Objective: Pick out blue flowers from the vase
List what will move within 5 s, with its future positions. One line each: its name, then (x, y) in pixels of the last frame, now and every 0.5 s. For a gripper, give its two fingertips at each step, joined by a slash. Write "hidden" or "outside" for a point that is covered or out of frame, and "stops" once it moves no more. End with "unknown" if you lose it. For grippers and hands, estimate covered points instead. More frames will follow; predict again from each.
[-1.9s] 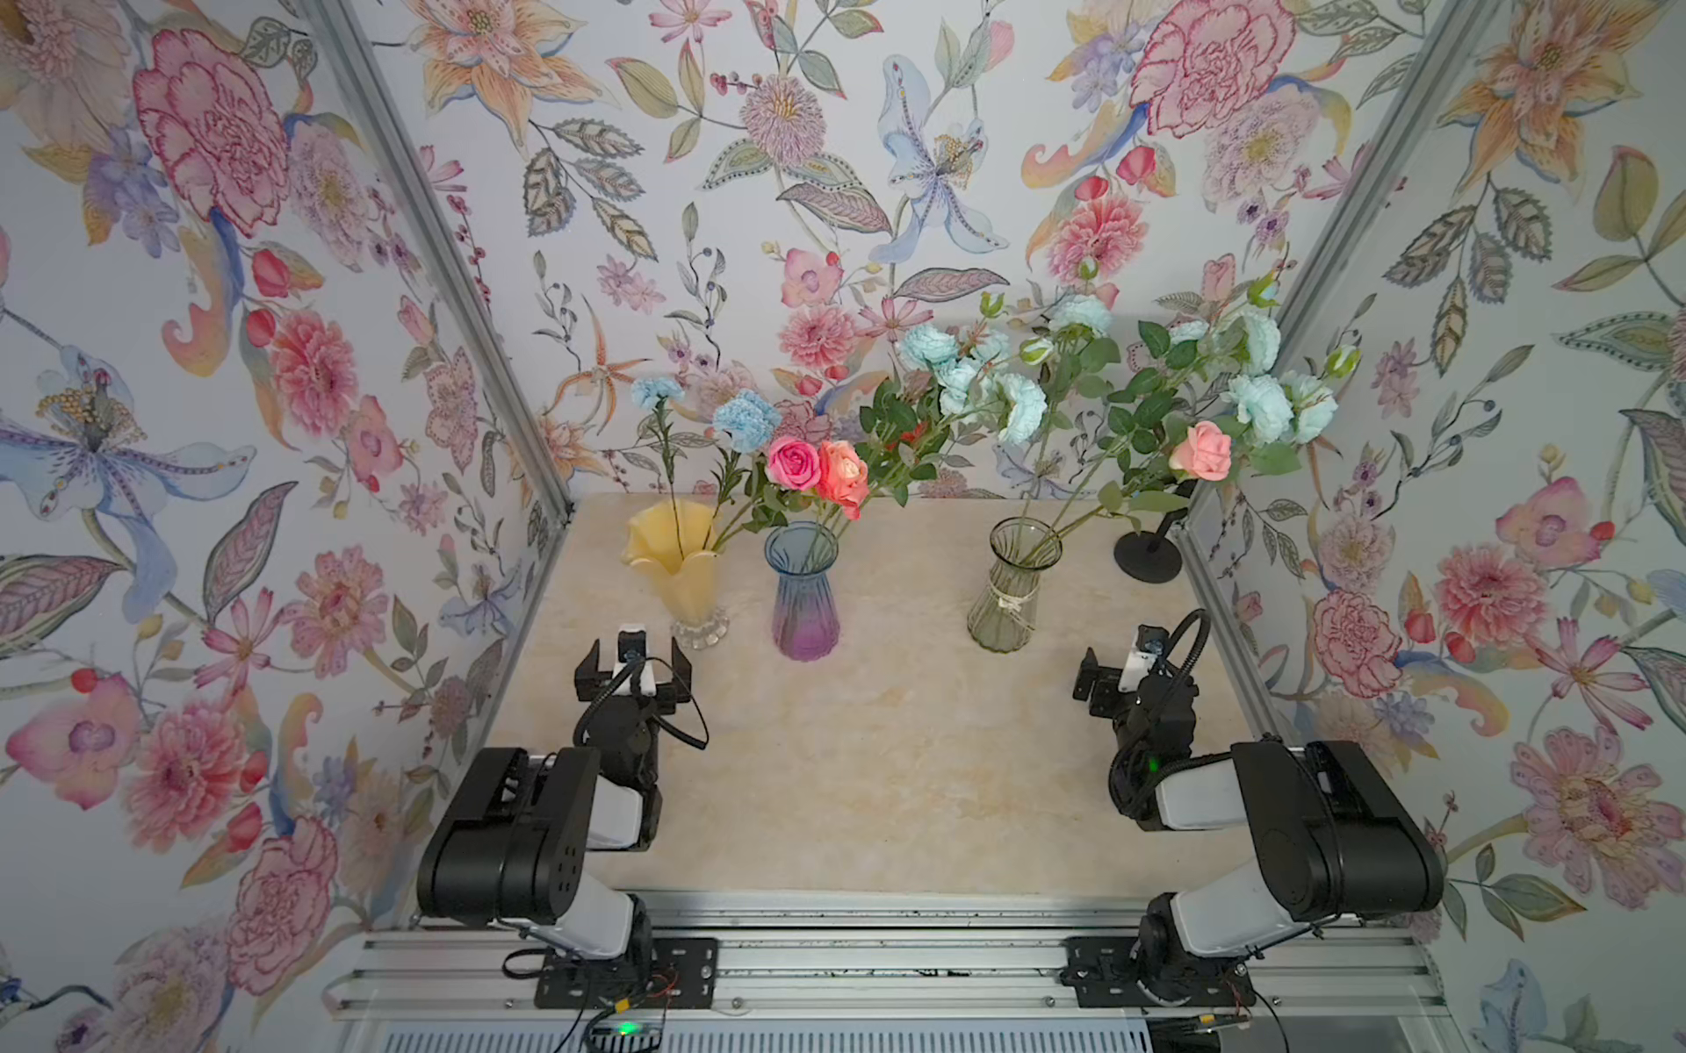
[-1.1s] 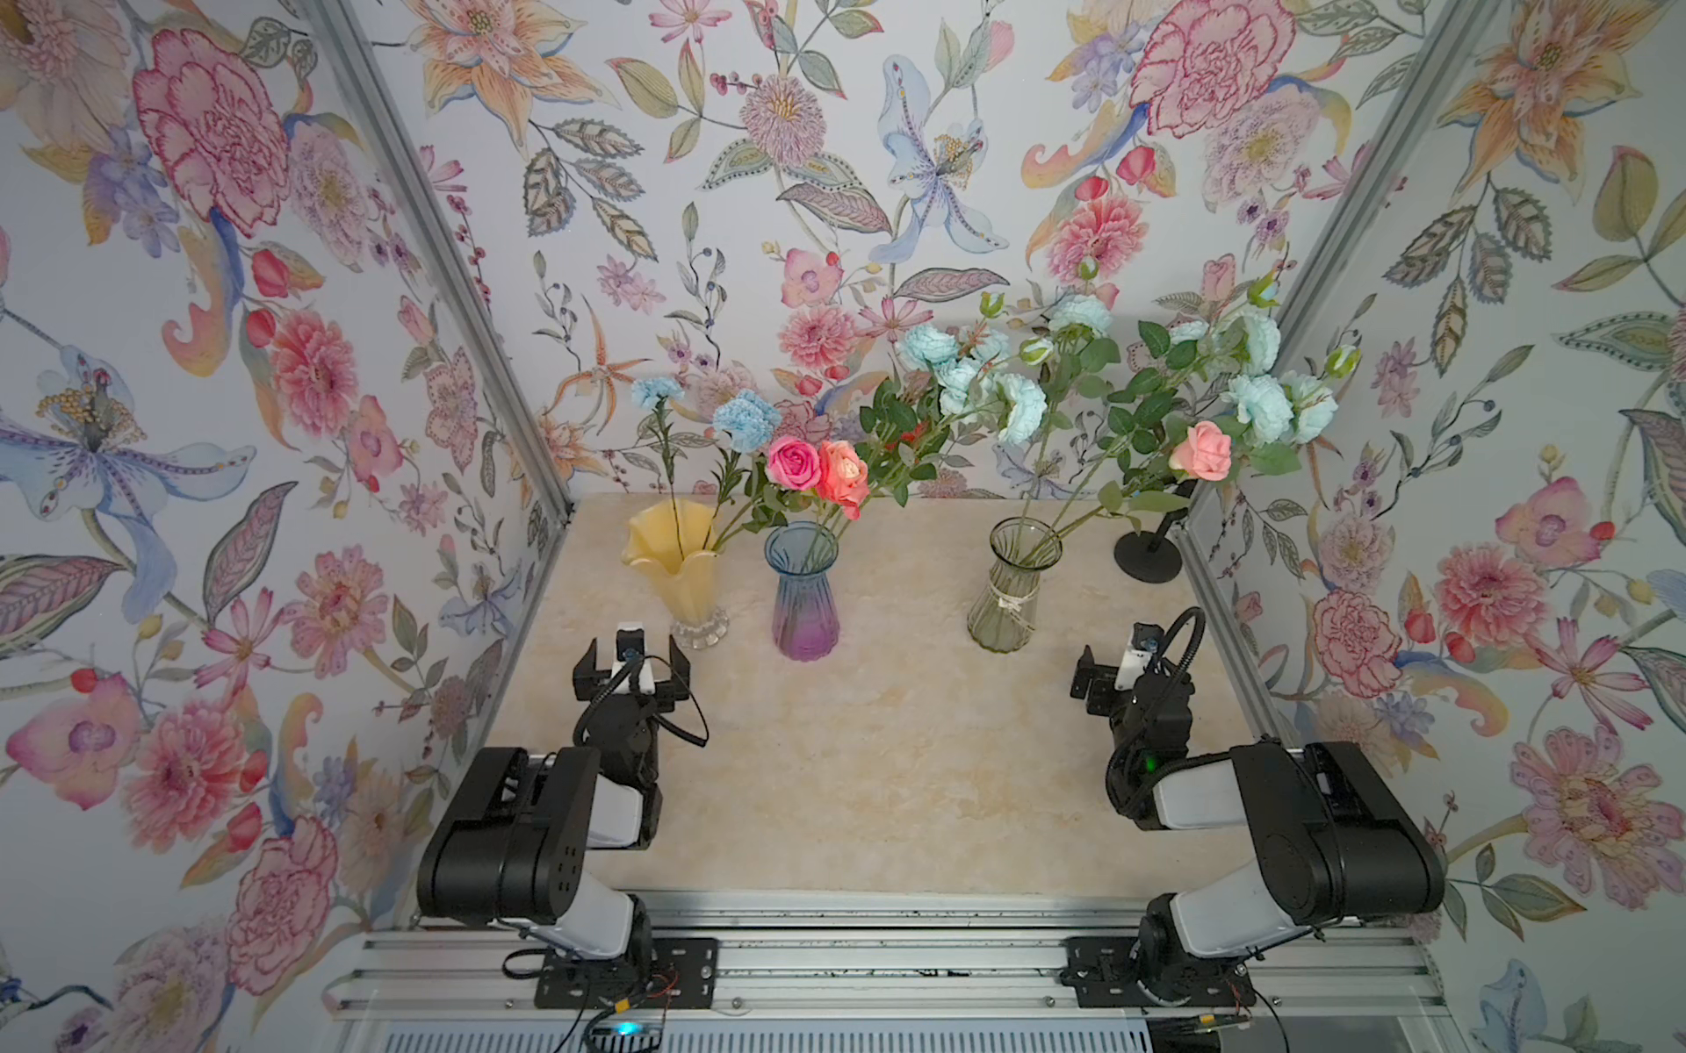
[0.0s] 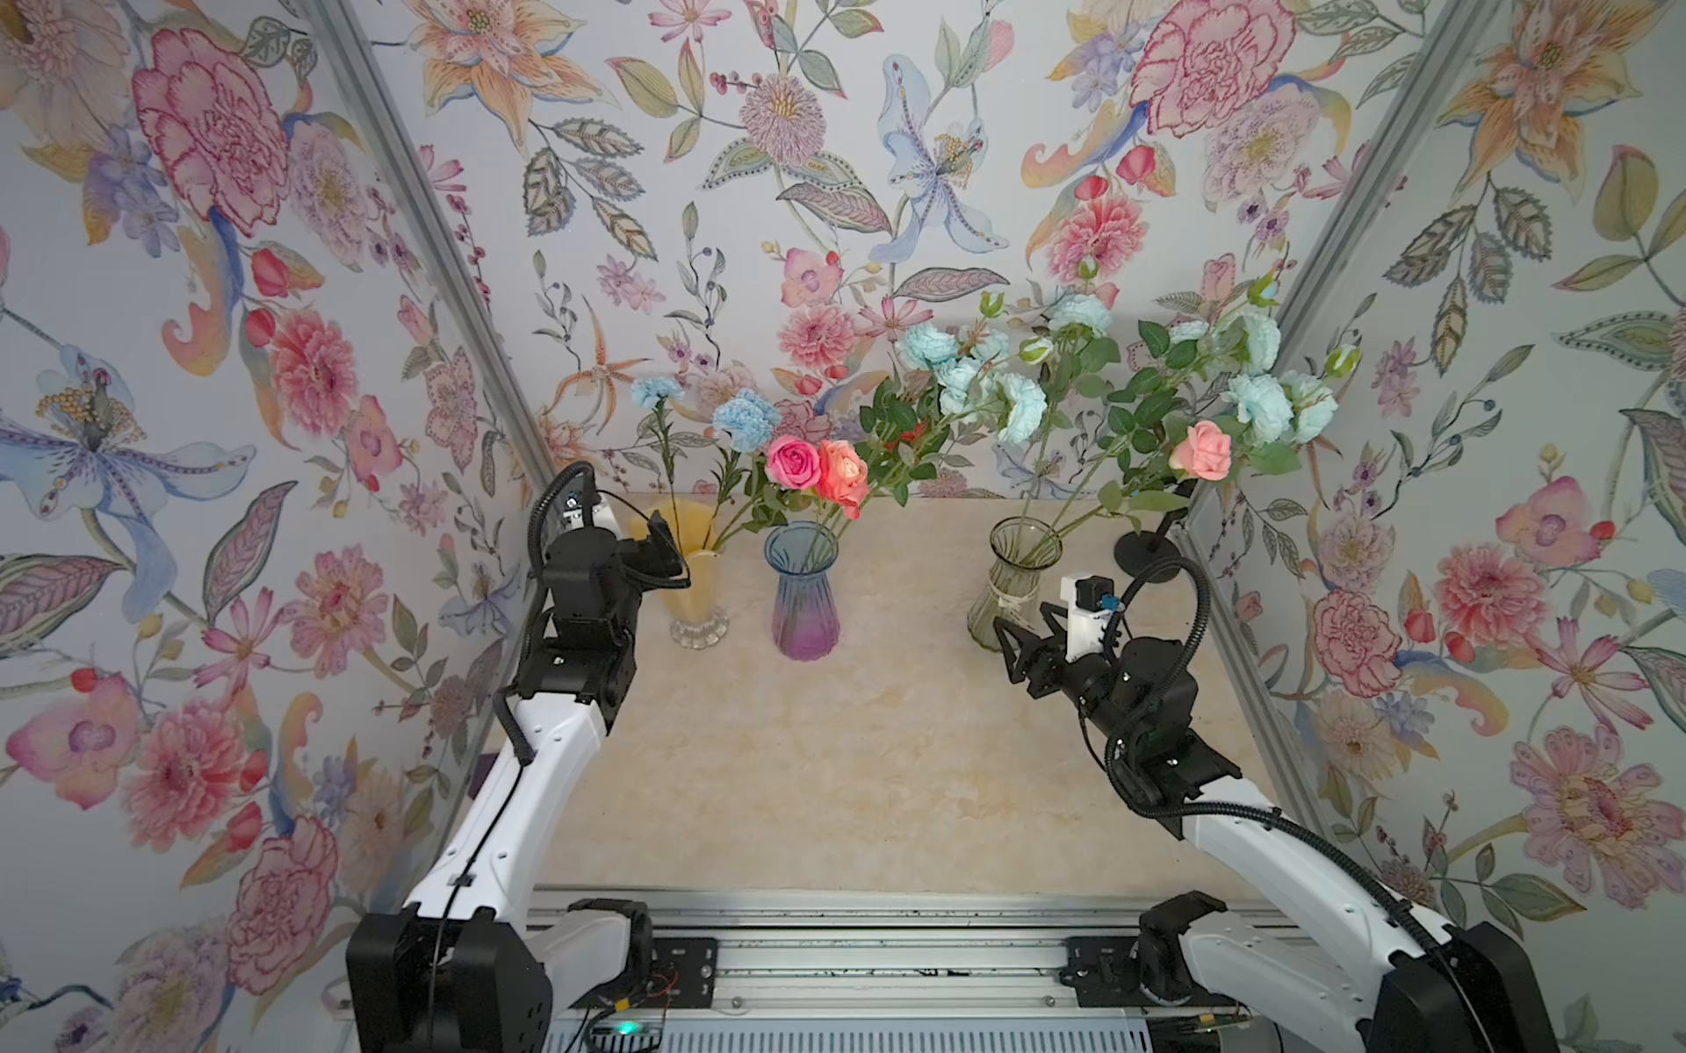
clear ribbed glass vase: (1012, 584) (1012, 584) (1012, 584) (1012, 584) (1012, 584) (1009, 586) (1003, 594) (1002, 618) (1002, 665) (969, 695) (962, 710)
blue flower stem with blue bud: (1049, 429) (1049, 429) (1049, 429) (1049, 429) (1049, 429) (1043, 430) (1012, 438) (969, 452) (989, 475) (964, 492) (963, 502)
blue flower stem with green bud: (1185, 474) (1185, 474) (1185, 474) (1185, 474) (1185, 474) (1181, 472) (1166, 471) (1151, 485) (1136, 512) (1099, 532) (1098, 542)
pale blue-green flower stem: (1159, 434) (1159, 434) (1159, 434) (1159, 434) (1159, 434) (1154, 434) (1126, 434) (1091, 440) (1101, 478) (1056, 495) (1063, 509)
light pink rose: (1125, 505) (1125, 505) (1125, 505) (1106, 479) (1096, 468) (1081, 454) (1075, 462) (1075, 482) (1072, 520) (1033, 545) (1029, 558)
robot's left gripper: (588, 531)/(657, 516) (695, 570)/(755, 572) (709, 648)/(777, 661) (706, 648)/(774, 661) (707, 649)/(776, 663) (708, 650)/(776, 663) (709, 650)/(777, 664) (710, 649)/(779, 662) (714, 644)/(782, 657) (740, 641)/(806, 660) (800, 626)/(865, 652)
robot's right gripper: (998, 620)/(1041, 607) (1083, 602)/(1118, 608) (1072, 561)/(1098, 567) (1036, 541)/(1060, 546) (1044, 545)/(1071, 549) (1035, 543)/(1055, 546) (1031, 547)/(1039, 549) (1033, 566)/(1039, 568) (1031, 613)/(1037, 614) (995, 643)/(1001, 643) (988, 660)/(994, 660)

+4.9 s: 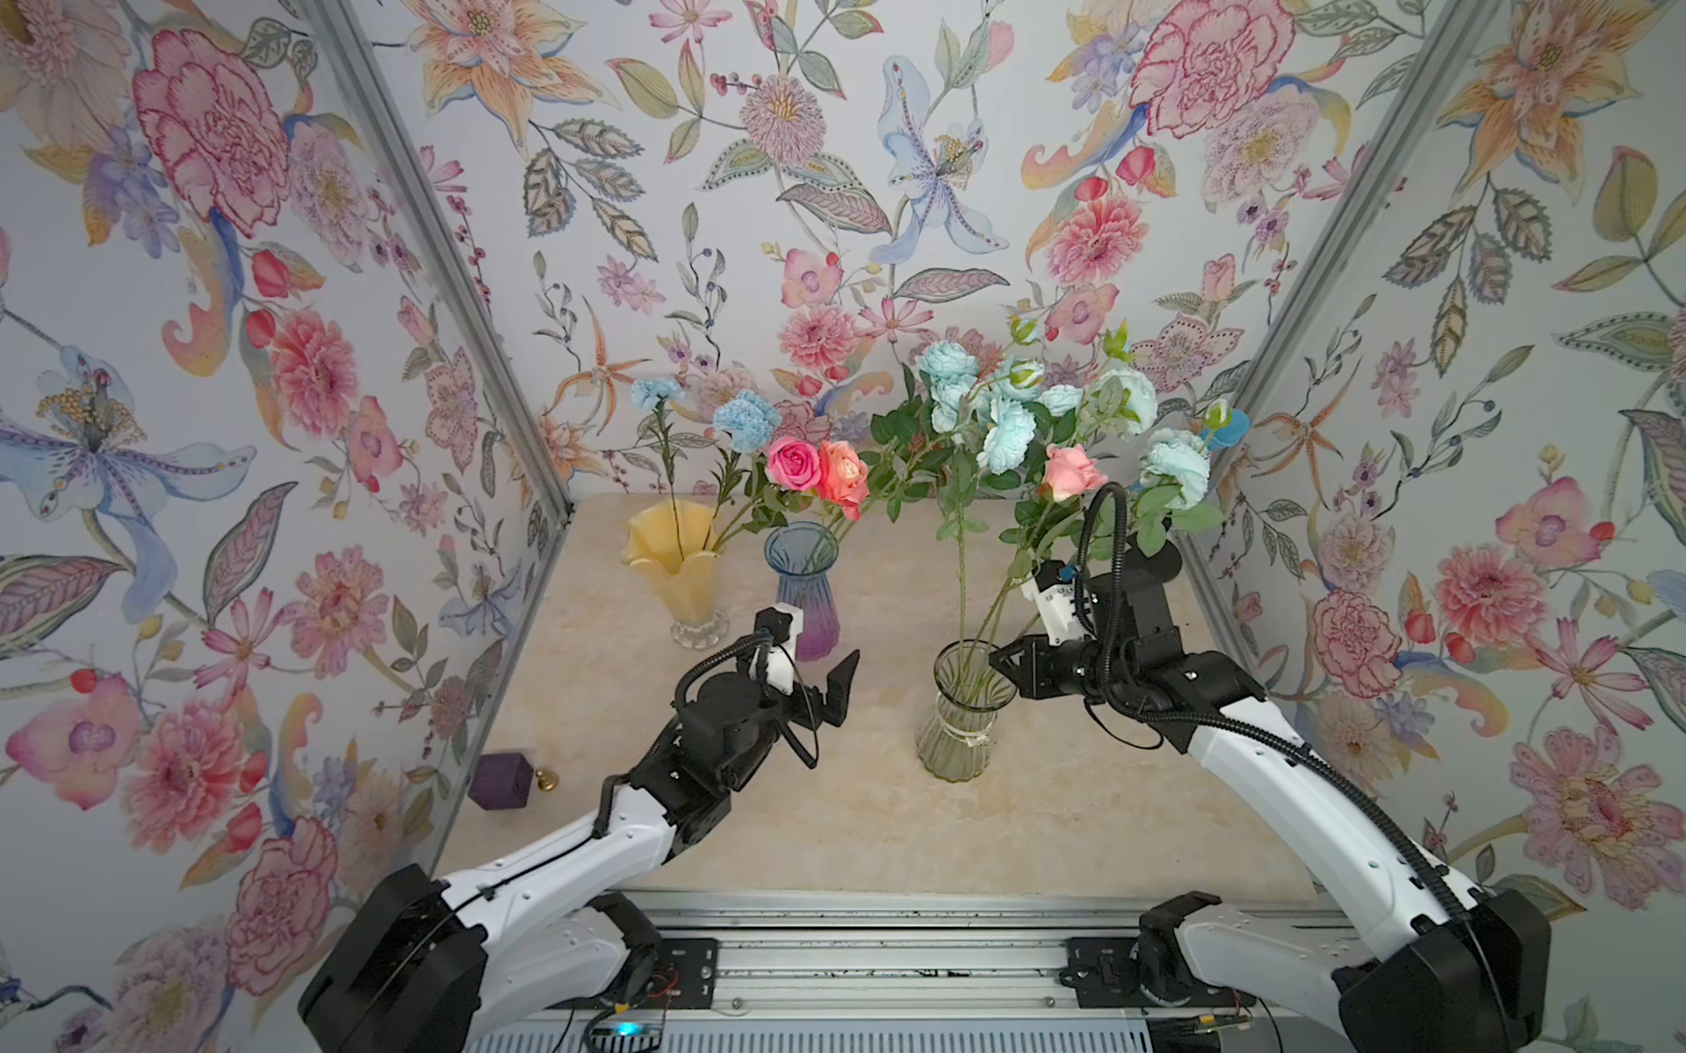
blue flower stem with green bud: (1096, 542) (1104, 540) (1118, 553) (1121, 554) (1122, 555) (1123, 556) (1128, 564) (1137, 581) stops
pale blue-green flower stem: (1062, 508) (1067, 511) (1080, 521) (1080, 521) (1080, 521) (1082, 522) (1089, 527) stops
light pink rose: (1030, 558) (1027, 558) (1043, 569) (1043, 569) (1043, 569) (1044, 569) (1048, 573) stops
bushy light blue flower spray: (935, 445) (938, 442) (938, 445) (938, 445) (938, 445) (938, 445) (939, 448) (944, 457) (942, 458) (934, 468) (927, 482)
robot's left gripper: (792, 629)/(857, 655) (821, 611)/(886, 642) (848, 601)/(914, 637) (878, 599)/(940, 636) (925, 521)/(977, 550) (932, 522)/(974, 542) (963, 515)/(979, 524) (984, 520)/(991, 525) (982, 517)/(986, 521) (988, 508)/(991, 511) (977, 504)/(980, 507)
robot's right gripper: (991, 659)/(997, 658) (974, 663)/(996, 659) (1003, 652)/(1033, 644) (1021, 659)/(1053, 648) (1047, 673)/(1072, 659) (1045, 689)/(1062, 672) (1040, 683)/(1057, 667) (1032, 676)/(1051, 660) (1018, 663)/(1037, 649) (1005, 654)/(1024, 641) (976, 612)/(988, 603)

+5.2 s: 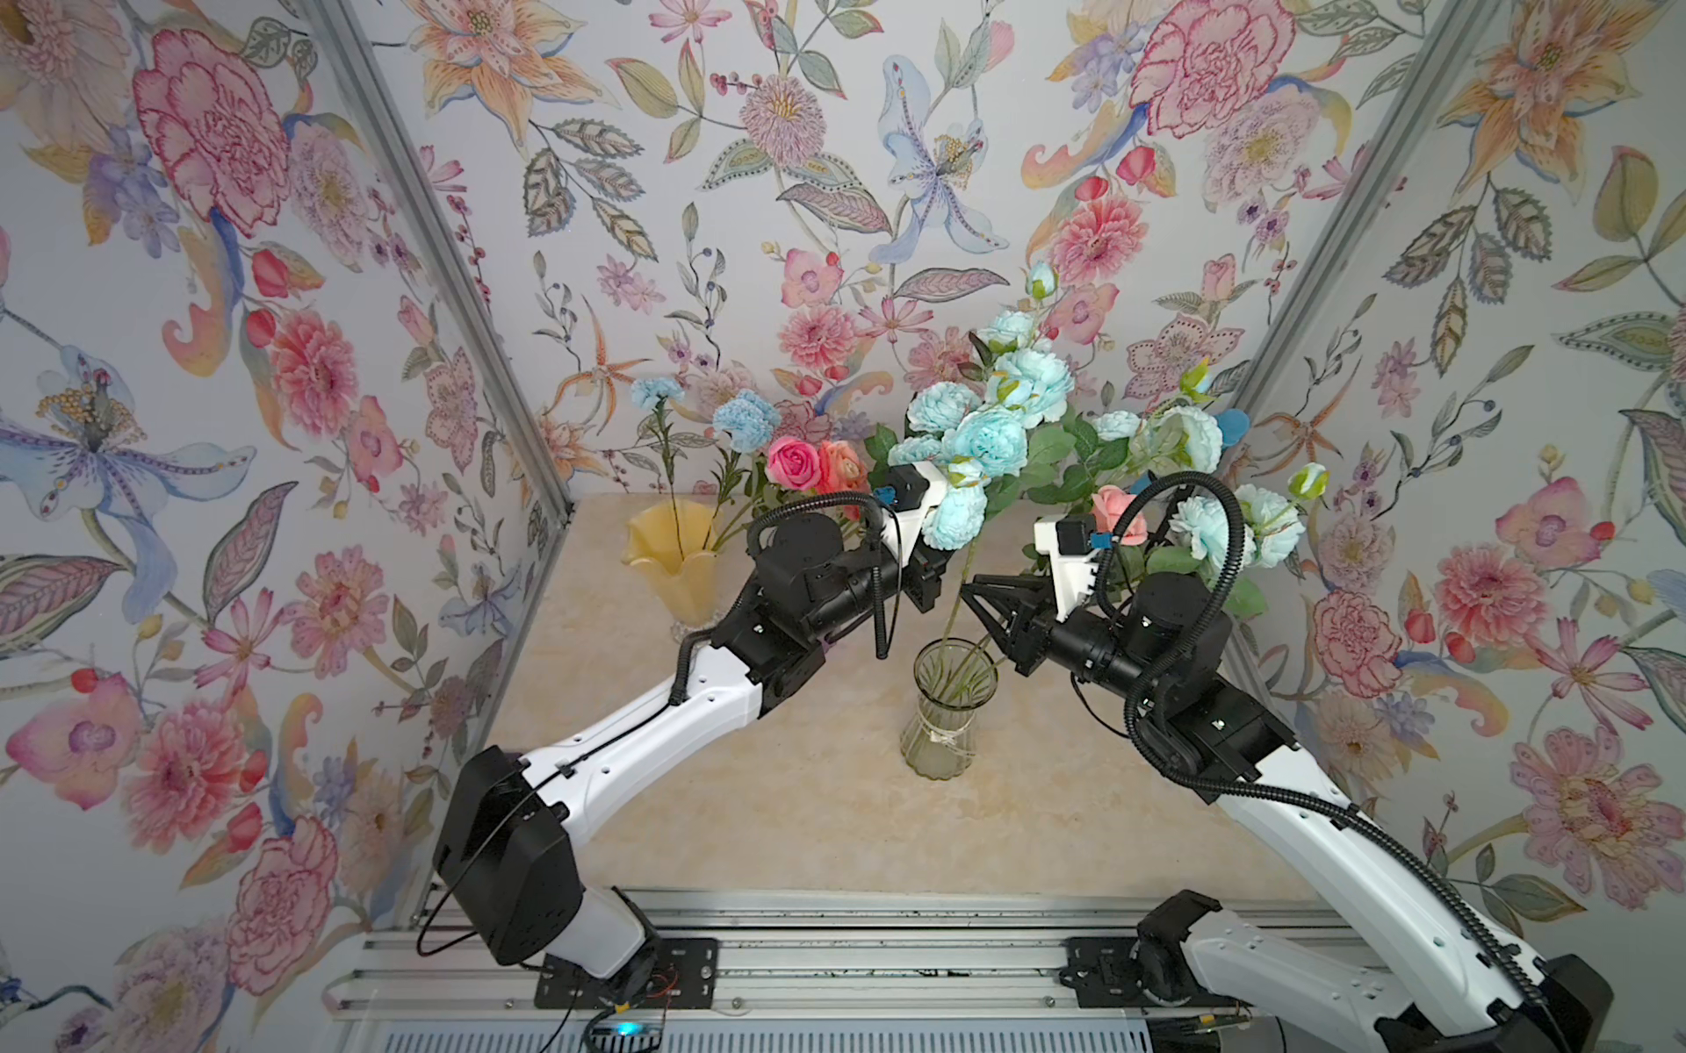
blue flower stem with blue bud: (993, 498) (987, 499) (984, 499) (994, 486) (1014, 468) (991, 475) (969, 483) (1002, 463) (1049, 432) (1113, 378) (1208, 325)
bushy light blue flower spray: (925, 484) (921, 488) (918, 490) (919, 483) (923, 473) (909, 465) (895, 459) (883, 458) (879, 463) (909, 493) (924, 501)
robot's left gripper: (975, 512)/(978, 515) (972, 515)/(976, 518) (969, 517)/(972, 521) (965, 514)/(973, 522) (919, 496)/(969, 544) (882, 463)/(938, 501) (861, 464)/(909, 488) (857, 483)/(882, 493) (825, 503)/(875, 521) (807, 531)/(865, 552) (812, 555)/(872, 580)
robot's right gripper: (964, 590)/(974, 583) (950, 567)/(960, 561) (966, 557)/(980, 549) (956, 552)/(957, 551) (984, 532)/(987, 532) (972, 523)/(974, 522) (945, 546)/(947, 545) (1001, 531)/(1003, 530) (1014, 485)/(1016, 484) (1053, 455)/(1055, 454) (1137, 402)/(1139, 401)

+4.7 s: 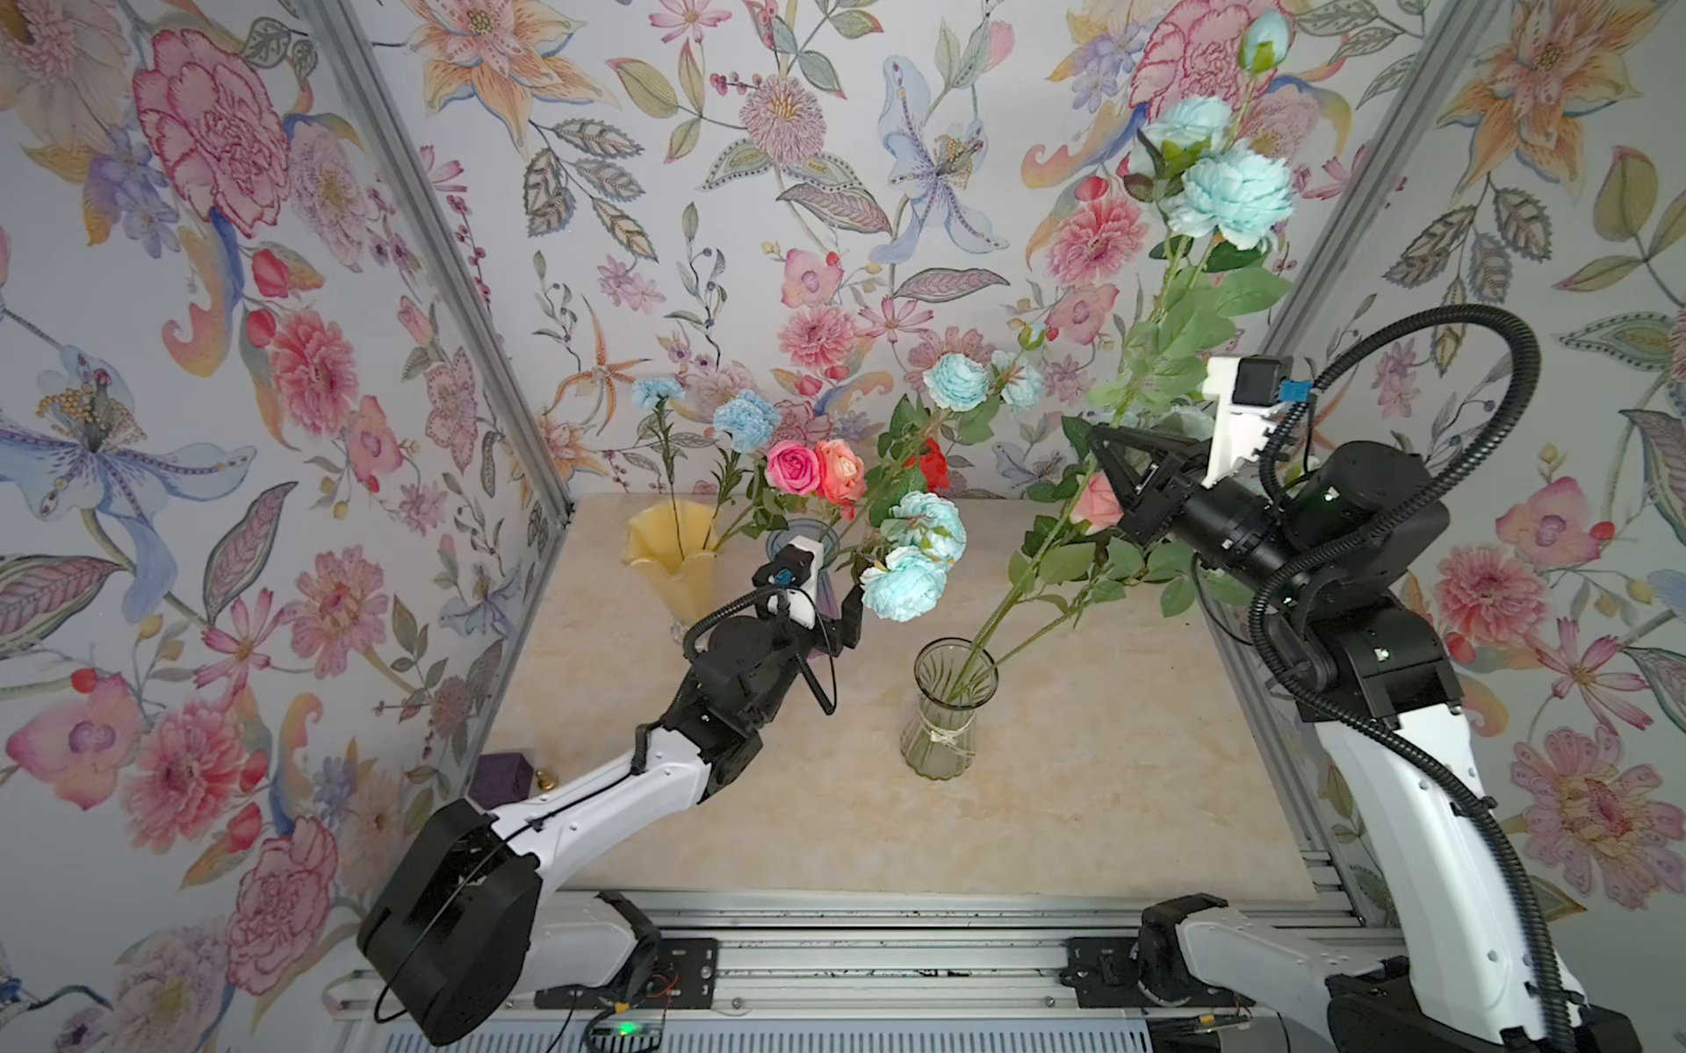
blue flower stem with blue bud: (1151, 355) (1246, 305) (1330, 400) (1345, 475) (1295, 527) (1200, 563) (1123, 594) (1112, 601) (1100, 608) stops
robot's left gripper: (810, 547)/(869, 570) (811, 558)/(873, 585) (804, 574)/(870, 604) stops
robot's right gripper: (1088, 434)/(1090, 433) (1157, 401)/(1158, 400) (1219, 485)/(1221, 484) (1245, 553)/(1248, 554) (1285, 591)/(1289, 593) (1166, 592)/(1169, 592) (1109, 593)/(1112, 593) (1093, 618)/(1096, 618) (1103, 612)/(1106, 612) (1092, 625)/(1118, 626) (1102, 619)/(1127, 622)

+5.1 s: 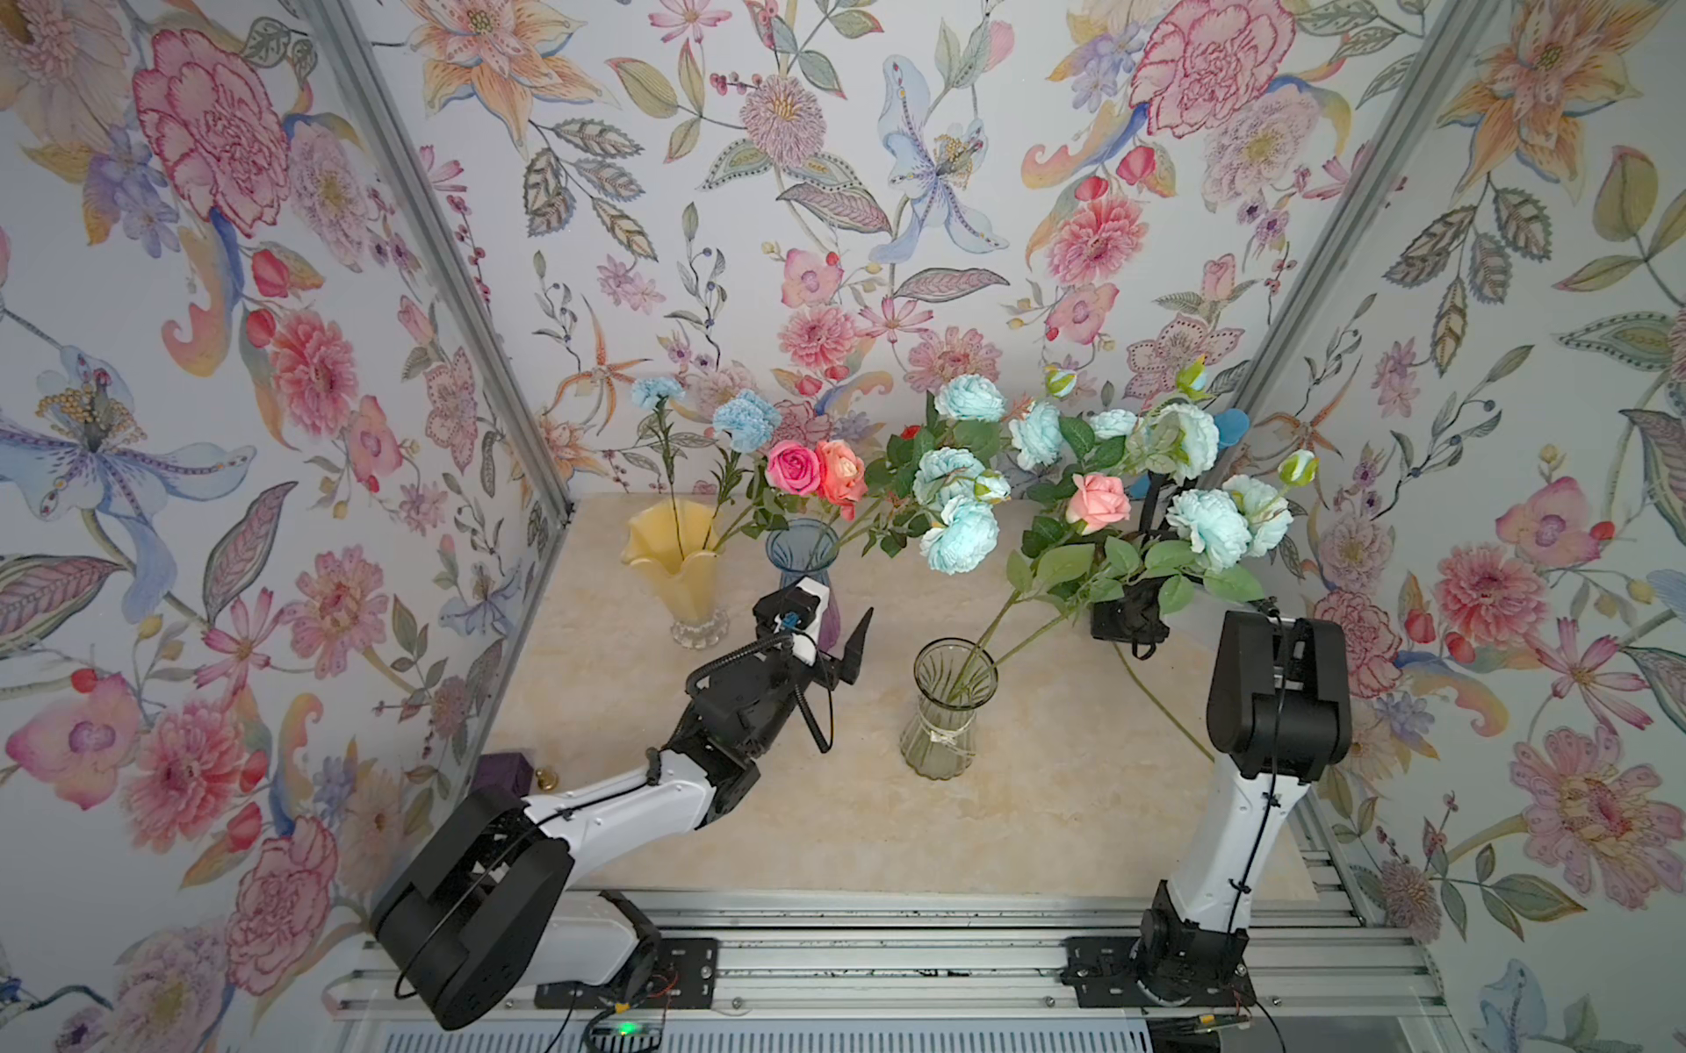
bushy light blue flower spray: (930, 495) (930, 495) (930, 495) (932, 493) (943, 486) (976, 502) (976, 503) (955, 498) (933, 492) stops
robot's left gripper: (810, 580)/(872, 611) (811, 583)/(872, 615) (811, 582)/(873, 613) (839, 580)/(894, 613) (983, 524)/(1031, 574) (1048, 590)/(1078, 640) (1015, 598)/(1045, 644) (877, 549)/(934, 590) (979, 601)/(1016, 649) (1030, 618)/(1058, 661) (1051, 621)/(1070, 651)

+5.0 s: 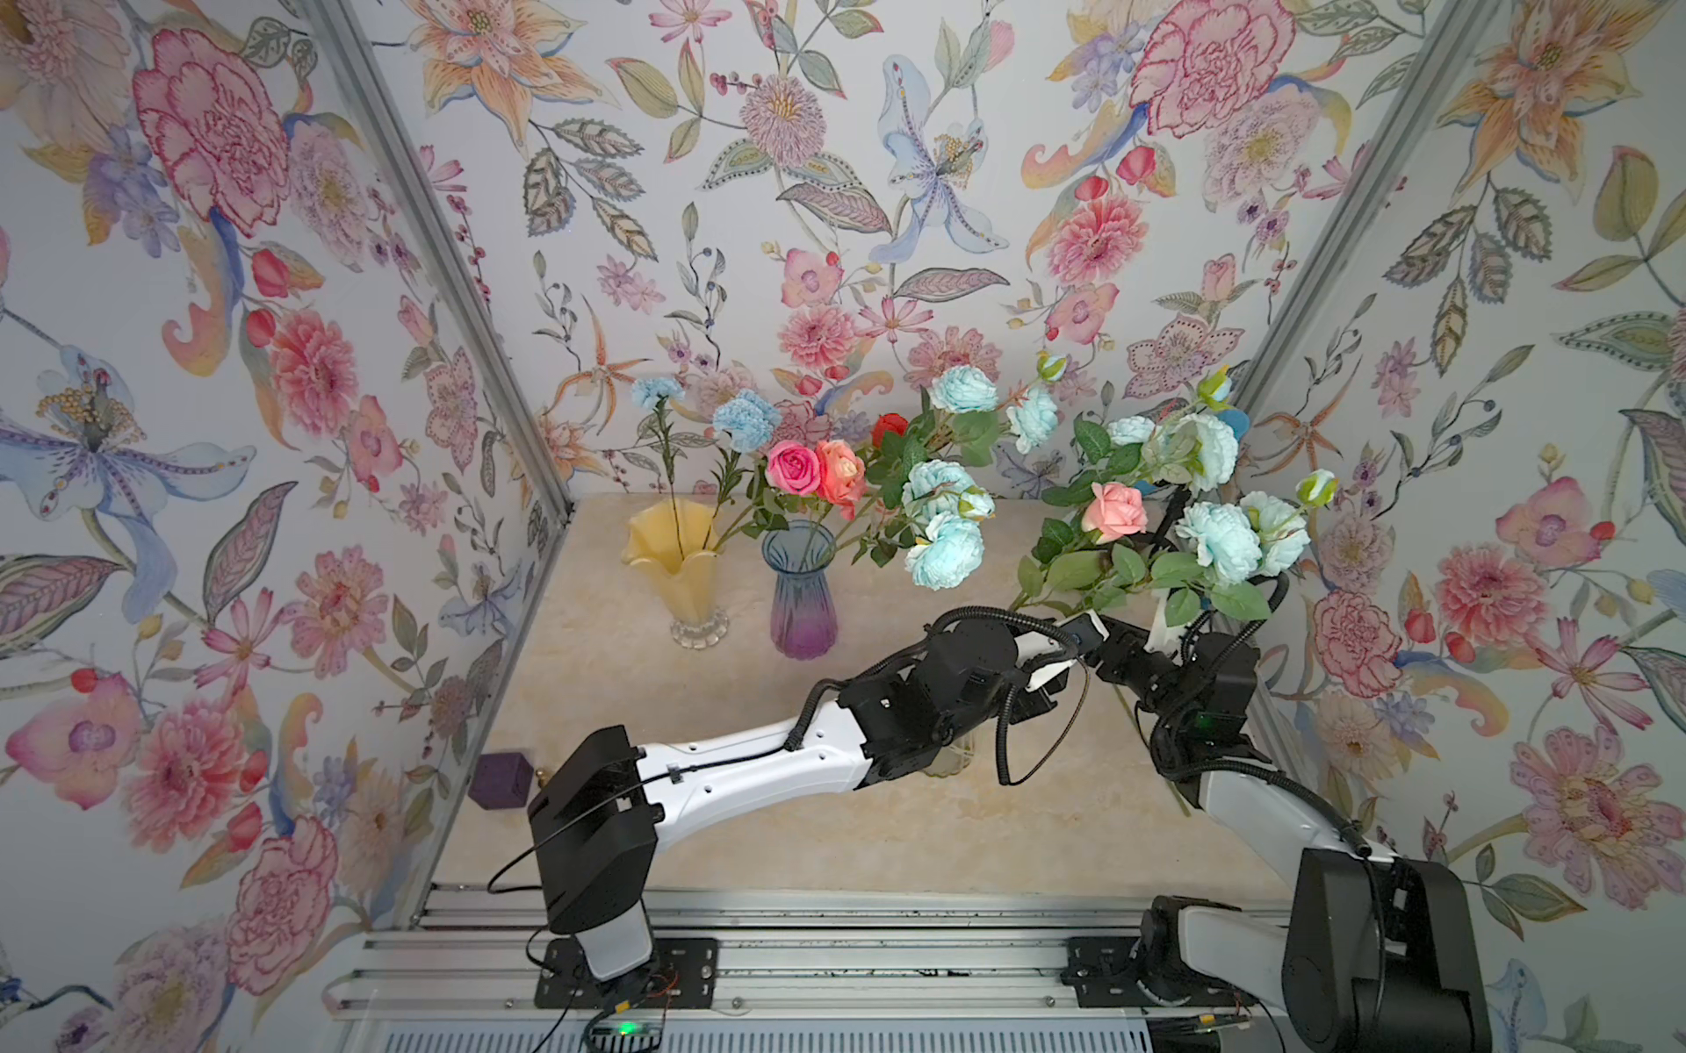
blue flower stem with green bud: (1146, 587) (1162, 603) (1188, 542) (1214, 446) (1190, 342) (1122, 345) (1101, 321) (1102, 320) (1096, 316) (1093, 316) (1133, 295)
robot's left gripper: (1051, 621)/(1070, 650) (1063, 634)/(1066, 640) (1071, 603)/(1074, 608) (1097, 510)/(1101, 515) (1104, 455)/(1109, 460) (1043, 458)/(1048, 463) (1042, 469)/(1046, 474) (1048, 471)/(1051, 476) (1045, 466)/(1048, 471) (1045, 467)/(1048, 472) (1024, 447)/(1054, 492)
robot's right gripper: (1076, 613)/(1097, 619) (1075, 614)/(1096, 620) (1075, 615)/(1096, 621) (1075, 615)/(1095, 622) (1081, 609)/(1104, 615) (1144, 593)/(1177, 587) (1124, 580)/(1139, 553) (1015, 551)/(1027, 516) (1012, 526)/(1029, 500) (991, 516)/(998, 505) (1017, 502)/(1019, 499)

